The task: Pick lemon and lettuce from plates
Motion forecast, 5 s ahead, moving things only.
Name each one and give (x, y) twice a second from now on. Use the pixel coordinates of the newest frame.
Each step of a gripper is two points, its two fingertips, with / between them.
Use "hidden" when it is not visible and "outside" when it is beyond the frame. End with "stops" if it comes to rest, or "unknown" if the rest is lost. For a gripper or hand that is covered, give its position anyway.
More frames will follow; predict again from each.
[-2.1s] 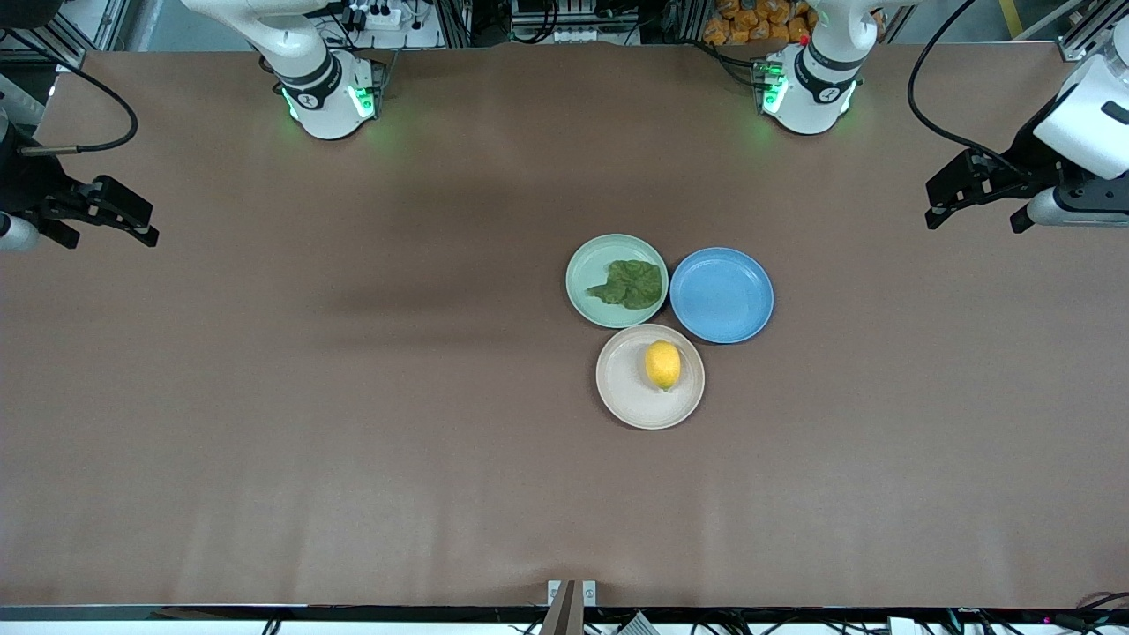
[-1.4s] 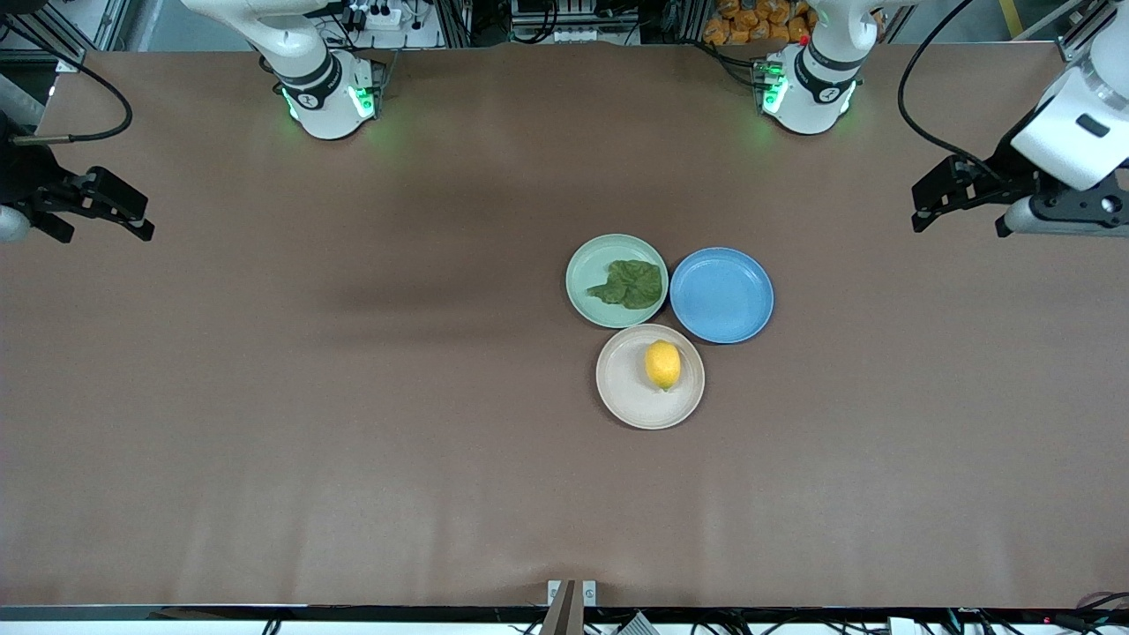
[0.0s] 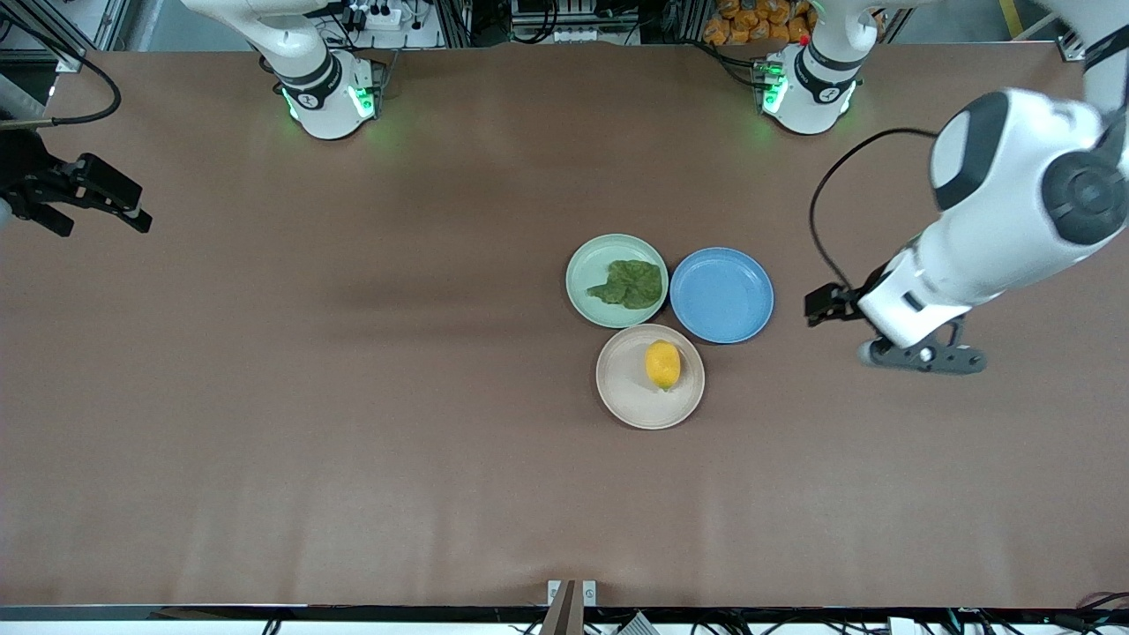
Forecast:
yellow lemon: (663, 365) (663, 365) (663, 365) (663, 365) (663, 365) hidden hidden (710, 385) (765, 385) (805, 370) (831, 363)
robot's left gripper: (812, 322)/(874, 328) (730, 361)/(786, 361) (668, 370)/(718, 363) (650, 365)/(697, 354) (643, 373)/(688, 362) (638, 372)/(679, 364) (647, 377)/(678, 370) (694, 405)/(726, 395) (749, 396)/(781, 387) (791, 379)/(824, 373) (815, 371)/(848, 367)
robot's right gripper: (74, 230)/(146, 226) (75, 224)/(147, 221) (65, 219)/(138, 216) (97, 217)/(169, 212) (183, 217)/(254, 211) (369, 247)/(433, 244) (532, 272)/(584, 284) (574, 286)/(620, 301) (592, 281)/(631, 294) (596, 296)/(623, 306) (609, 309)/(609, 309)

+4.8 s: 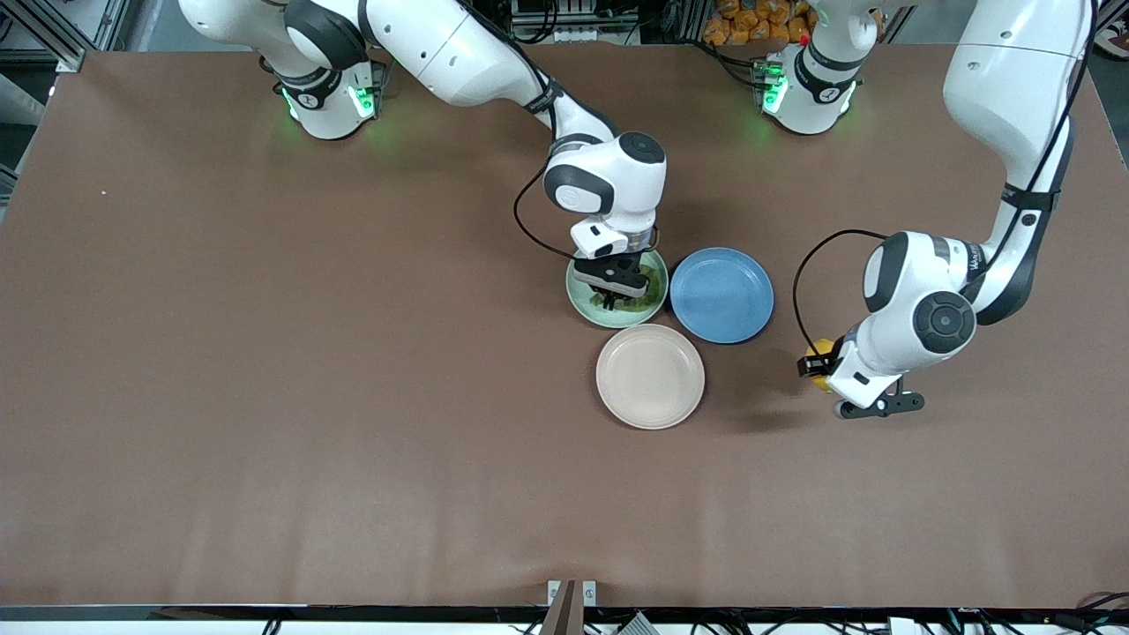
yellow lemon: (824, 363) (841, 363) (841, 350) (842, 345) (844, 349) stops
green lettuce leaf: (626, 284) (620, 289) (566, 285) (446, 289) (319, 322) (275, 353) (285, 369) stops
robot's left gripper: (807, 372)/(840, 368) (824, 372)/(857, 368) (823, 359)/(856, 355) (827, 352)/(860, 348) (838, 358)/(878, 352) (821, 368)/(868, 358) (809, 330)/(857, 318) (827, 324)/(878, 311) (896, 333)/(956, 316) (955, 287)/(1025, 278) (961, 259)/(1036, 252)
robot's right gripper: (605, 307)/(611, 308) (605, 311)/(606, 311) (558, 305)/(559, 305) (395, 325)/(396, 325) (257, 360)/(258, 360) (235, 385)/(236, 385) (242, 390)/(261, 391) (193, 372)/(248, 373) (112, 337)/(179, 339) (21, 276)/(97, 282) (5, 241)/(83, 246)

